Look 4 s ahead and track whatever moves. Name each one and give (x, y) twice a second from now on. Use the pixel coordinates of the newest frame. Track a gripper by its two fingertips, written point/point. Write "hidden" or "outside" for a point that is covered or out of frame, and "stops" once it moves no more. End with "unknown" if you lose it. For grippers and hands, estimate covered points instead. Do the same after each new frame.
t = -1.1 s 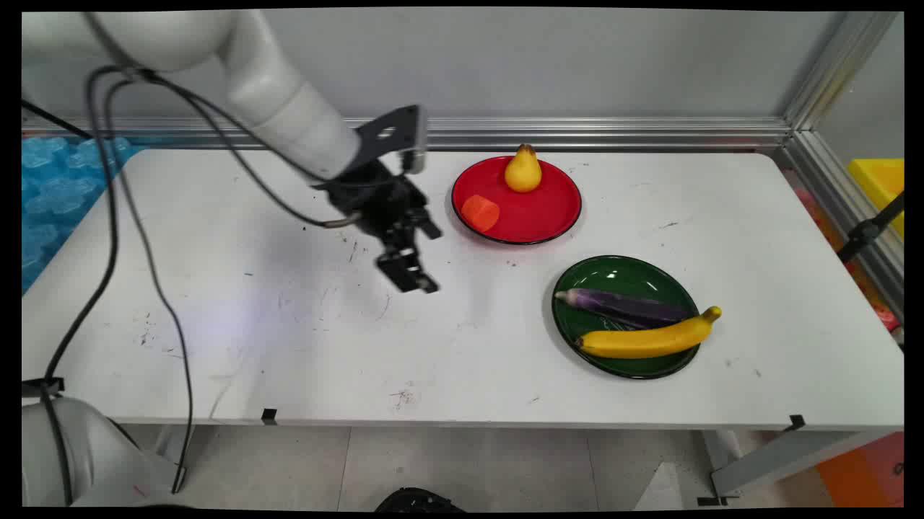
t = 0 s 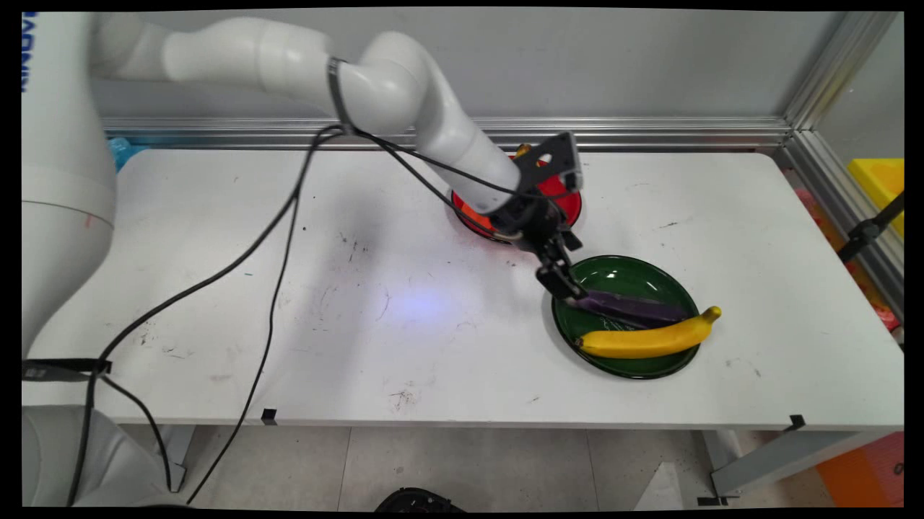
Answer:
purple eggplant: (627, 308) (627, 308) (627, 308) (628, 298) (610, 280) (545, 281) (470, 306) (436, 326) (440, 339)
black robot gripper: (576, 300)/(577, 247) (592, 306)/(594, 265) (609, 313)/(611, 284) (612, 306)/(616, 283) (589, 287)/(596, 266) (524, 288)/(533, 267) (449, 311)/(460, 288) (416, 331)/(429, 308) (423, 345)/(435, 321)

